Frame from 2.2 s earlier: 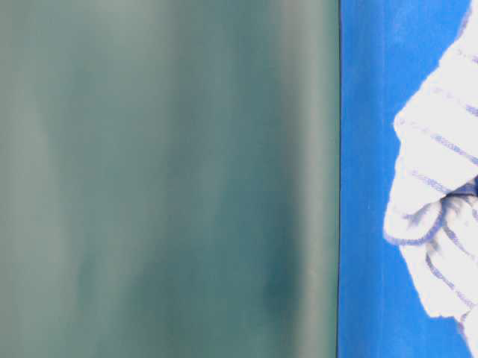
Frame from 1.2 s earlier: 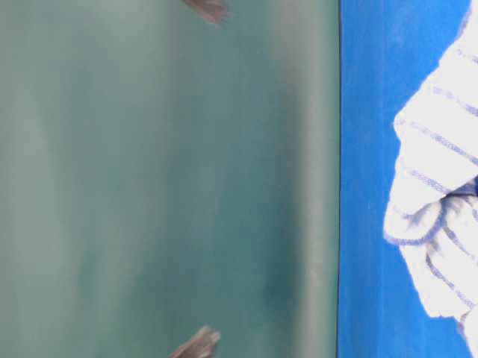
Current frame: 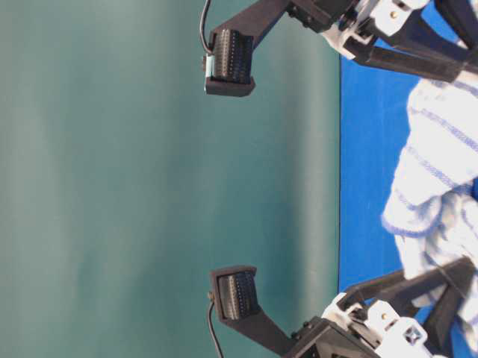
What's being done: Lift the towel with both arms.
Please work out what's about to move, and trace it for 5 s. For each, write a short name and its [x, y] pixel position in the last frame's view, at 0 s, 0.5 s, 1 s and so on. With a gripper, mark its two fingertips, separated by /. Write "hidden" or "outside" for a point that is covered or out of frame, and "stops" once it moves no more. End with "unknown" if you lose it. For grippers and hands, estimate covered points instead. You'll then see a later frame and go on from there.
white towel with blue stripes: [447, 186] [441, 185] [266, 185] [91, 185] [33, 191] [39, 181] [433, 155] [433, 155] [433, 155] [435, 158] [435, 164]
left gripper: [429, 269]/[472, 261] [457, 282]/[464, 288] [282, 281]/[287, 287] [106, 280]/[110, 286] [16, 280]/[23, 286] outside [63, 283]/[72, 295] [224, 271]/[241, 297] [382, 244]/[431, 264] [439, 238]/[471, 255] [458, 244]/[470, 256]
right gripper: [456, 76]/[477, 66] [462, 81]/[469, 75] [257, 84]/[265, 75] [51, 86]/[61, 75] outside outside [31, 97]/[36, 90] [198, 84]/[210, 77] [358, 81]/[386, 71] [427, 90]/[451, 82] [453, 97]/[467, 91]

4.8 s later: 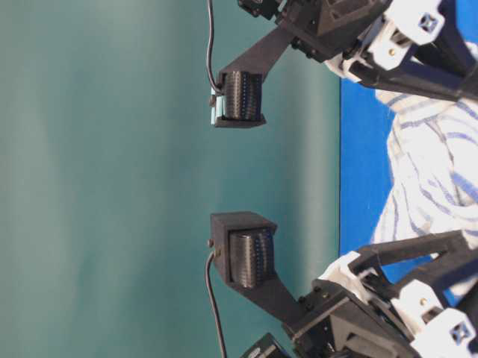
white towel with blue stripes: [436, 160] [432, 170] [304, 153] [126, 179] [69, 179] [301, 186] [436, 190] [436, 190] [436, 191] [437, 193] [431, 190]
left gripper: [462, 236]/[477, 252] [452, 255]/[458, 261] [228, 243]/[236, 251] outside outside outside outside outside [417, 300]/[459, 323] [459, 306]/[472, 319] [457, 316]/[461, 323]
right gripper: [459, 97]/[477, 91] [446, 96]/[452, 90] [208, 124]/[215, 118] outside outside outside outside outside [422, 131]/[429, 124] [461, 144]/[463, 138] [451, 144]/[455, 138]

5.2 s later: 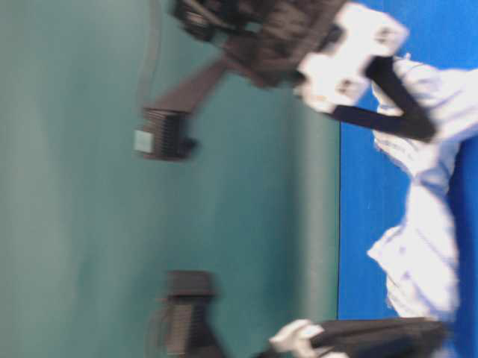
white towel with blue stripes: [426, 186] [292, 201] [146, 193] [85, 193] [352, 160] [424, 163] [427, 166] [428, 167] [428, 168] [429, 170] [369, 185]
left gripper: [439, 321]/[447, 328] [191, 306]/[197, 313] outside outside outside [79, 299]/[89, 308] [235, 277]/[252, 292] [336, 269]/[354, 283] [417, 266]/[433, 276] [450, 273]/[461, 281] [318, 306]/[325, 313]
right gripper: [429, 139]/[435, 133] [166, 114]/[173, 108] outside outside outside [33, 92]/[55, 87] [219, 93]/[230, 87] [331, 96]/[339, 90] [415, 101]/[422, 93] [441, 102]/[448, 94] [298, 93]/[305, 86]

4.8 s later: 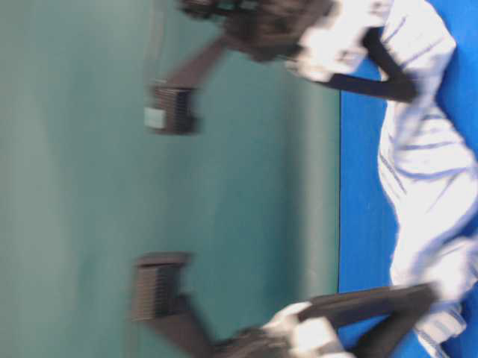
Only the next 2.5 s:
white towel with blue stripes: [429, 173] [284, 201] [210, 200] [136, 198] [349, 190] [406, 204]
left gripper: [431, 286]/[438, 293] [160, 334]/[167, 341] outside outside outside outside
right gripper: [410, 101]/[417, 93] [141, 83]/[147, 75] outside outside outside [62, 71]/[77, 64]

